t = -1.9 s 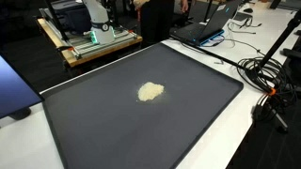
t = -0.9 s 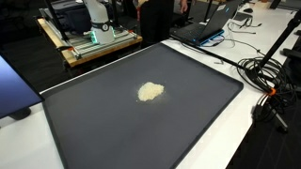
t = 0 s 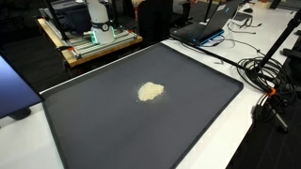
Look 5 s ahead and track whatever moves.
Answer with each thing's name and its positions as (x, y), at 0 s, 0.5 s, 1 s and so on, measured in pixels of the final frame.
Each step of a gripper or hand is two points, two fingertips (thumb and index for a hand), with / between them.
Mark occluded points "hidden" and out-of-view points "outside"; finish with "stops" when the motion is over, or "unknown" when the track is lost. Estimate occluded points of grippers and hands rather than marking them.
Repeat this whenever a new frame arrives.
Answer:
wooden stick: hidden hidden (156, 8) (153, 1) (152, 1) (152, 1) (154, 1) (151, 3) (157, 6) (160, 6) (161, 7)
hand on the left: (138, 1)/(135, 5) (131, 1)/(128, 5) outside outside outside outside (133, 3)/(130, 8) (135, 4)/(132, 8) outside outside outside
hand on the right: (190, 1)/(193, 3) (175, 8)/(177, 14) (158, 6)/(159, 9) (154, 1)/(156, 4) (153, 2)/(156, 5) (154, 5)/(159, 9) (169, 12)/(171, 17) (177, 9)/(179, 14) (172, 5)/(174, 9) (173, 5)/(175, 9) (177, 6)/(178, 11)

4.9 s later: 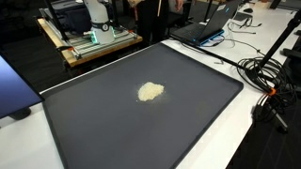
wooden stick: (160, 7) (167, 13) (175, 34) (179, 52) (178, 66) (175, 71) (174, 72) (174, 75) (174, 79) (175, 81) (173, 83)
hand on the left: outside outside (159, 3)/(156, 8) (156, 5)/(153, 10) (154, 7)/(150, 13) outside outside outside outside outside outside
gripper: outside (170, 1)/(170, 1) (177, 27)/(178, 27) (188, 44)/(189, 44) (183, 60)/(184, 61) (181, 64)/(182, 65) (180, 66)/(181, 67) (180, 69)/(180, 70) (180, 73)/(181, 74) (182, 76)/(184, 77) (177, 77)/(179, 76)

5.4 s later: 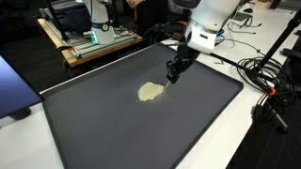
wooden stick: (167, 85) (160, 87) (157, 87) (154, 88) (150, 92) (148, 94) (146, 95) (144, 95) (139, 88) (139, 82) (141, 74)
gripper: (170, 80)/(172, 79) (160, 83)/(162, 82) (157, 81)/(159, 80) (153, 83)/(156, 82) (146, 88)/(149, 87) (142, 92)/(144, 90) (141, 95)/(143, 93) (137, 93)/(138, 92) (131, 85)/(133, 84) (131, 78)/(133, 77) (133, 68)/(135, 67)

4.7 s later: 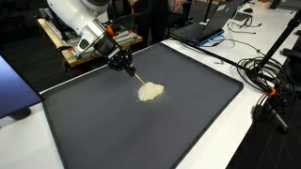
wooden stick: (139, 78) (142, 70) (148, 65) (143, 73) (151, 69) (160, 61) (163, 59) (162, 66) (159, 75) (160, 81) (159, 84)
gripper: (132, 74)/(134, 72) (135, 63)/(138, 61) (143, 58)/(146, 57) (141, 65)/(143, 65) (149, 61)/(151, 61) (163, 51)/(164, 51) (165, 50)/(166, 50) (163, 57)/(164, 57) (158, 69)/(160, 68) (160, 76)/(161, 75) (159, 78)/(160, 77)

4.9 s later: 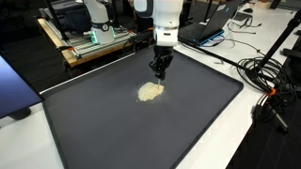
wooden stick: (159, 84) (159, 84) (159, 85) (159, 85) (159, 85) (160, 84) (163, 79) (166, 74) (169, 69) (173, 69) (172, 75)
gripper: (159, 78)/(161, 77) (160, 79)/(161, 78) (160, 79)/(162, 78) (160, 79)/(162, 78) (160, 79)/(161, 78) (161, 78)/(162, 77) (163, 75)/(165, 74) (171, 69)/(172, 68) (173, 61)/(174, 61) (179, 60)/(179, 61) (178, 69)/(179, 69)

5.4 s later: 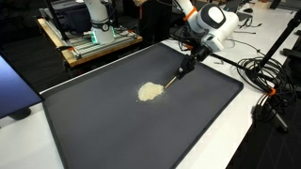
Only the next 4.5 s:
wooden stick: (171, 82) (168, 84) (166, 85) (165, 86) (163, 85) (161, 86) (159, 86) (160, 86) (160, 88) (160, 90)
gripper: (177, 75)/(178, 76) (174, 79)/(175, 80) (173, 80)/(173, 81) (169, 82)/(170, 82) (167, 80)/(169, 80) (162, 80)/(165, 79) (158, 82)/(161, 81) (156, 83)/(158, 81) (155, 85)/(157, 83) (152, 89)/(154, 87)

